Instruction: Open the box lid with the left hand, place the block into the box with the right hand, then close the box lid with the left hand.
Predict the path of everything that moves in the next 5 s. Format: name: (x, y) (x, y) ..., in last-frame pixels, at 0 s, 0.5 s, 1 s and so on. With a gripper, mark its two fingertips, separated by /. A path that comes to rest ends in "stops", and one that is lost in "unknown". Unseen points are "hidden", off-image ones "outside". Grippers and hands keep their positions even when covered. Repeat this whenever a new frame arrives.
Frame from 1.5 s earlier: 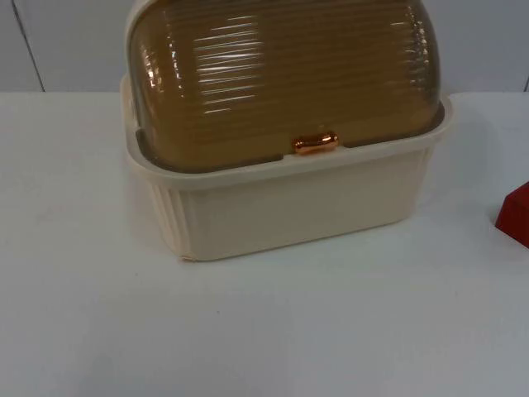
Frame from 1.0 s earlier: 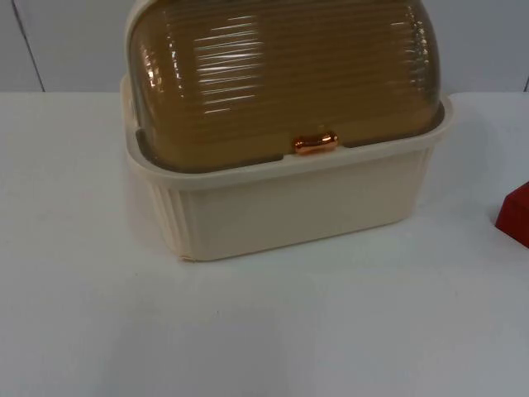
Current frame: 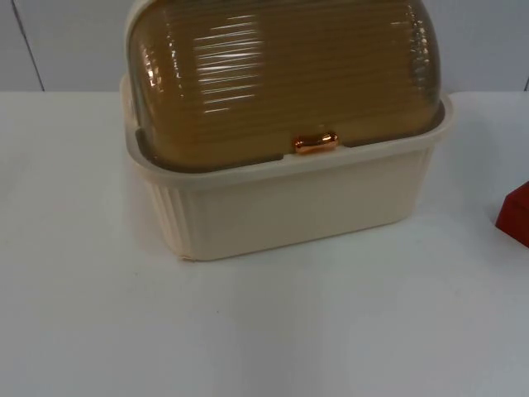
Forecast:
robot's left gripper: outside (74, 19)/(168, 62) (284, 63)/(325, 158) (346, 107)/(350, 210) (321, 124)/(331, 203) (332, 141)/(344, 216) (306, 145)/(310, 159) (346, 166)/(348, 174) (325, 167)/(325, 168) (325, 158)/(325, 158) (330, 158)/(330, 158)

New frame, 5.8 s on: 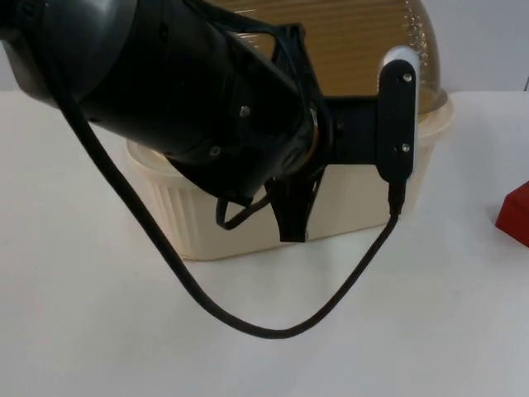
translucent amber box lid: (283, 66) (281, 39) (278, 17) stops
robot's left gripper: (308, 148)/(308, 148) (299, 114)/(299, 114) (269, 34)/(269, 34) (263, 32)/(263, 32) (338, 76)/(338, 76) outside outside outside outside outside outside

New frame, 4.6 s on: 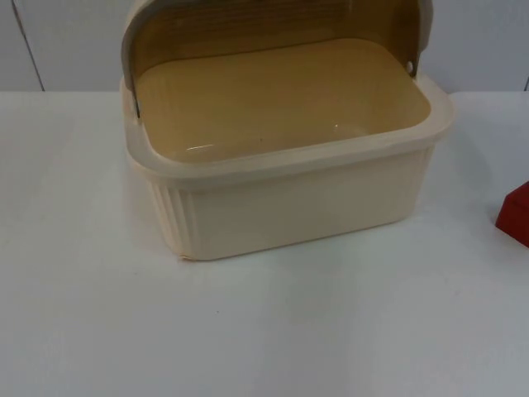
robot's right gripper: outside outside outside outside (504, 200)/outside (504, 222)/outside (519, 211)/outside outside outside outside outside

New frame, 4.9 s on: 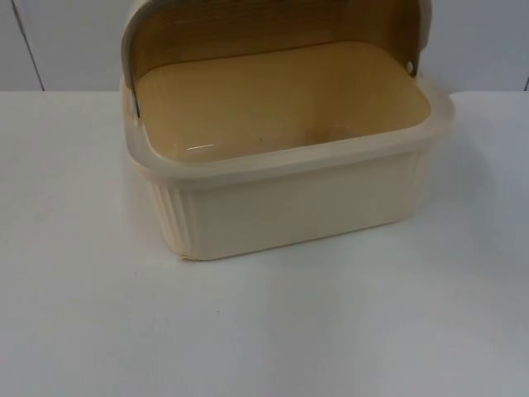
red block: hidden hidden (336, 81) (330, 91) hidden hidden hidden hidden hidden hidden hidden
robot's right gripper: outside (324, 24)/(358, 12) (316, 57)/(348, 40) (305, 87)/(349, 68) (308, 97)/(367, 72) outside outside outside outside outside outside

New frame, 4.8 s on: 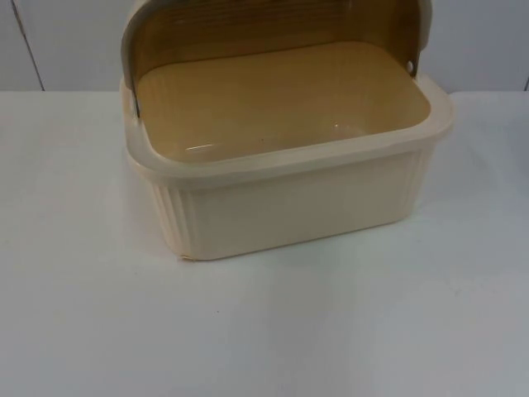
translucent amber box lid: (276, 20) (276, 20) (276, 20) (276, 20) (276, 20) (276, 20) (276, 20) (276, 19) (276, 19) (278, 30) (281, 47)
robot's left gripper: outside outside outside outside outside outside outside outside outside outside (309, 9)/(309, 9)

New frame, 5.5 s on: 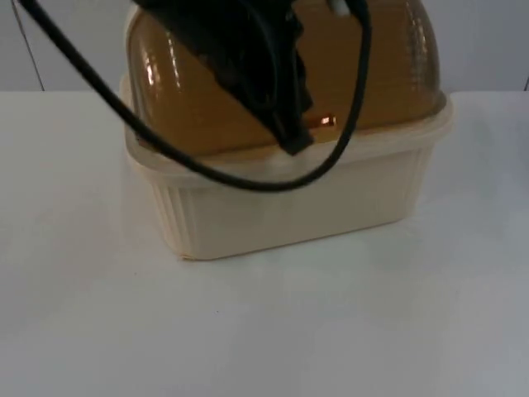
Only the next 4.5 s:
translucent amber box lid: (283, 65) (283, 73) stops
robot's left gripper: (304, 120)/(304, 120) (341, 65)/(342, 65) outside outside outside outside outside outside outside outside

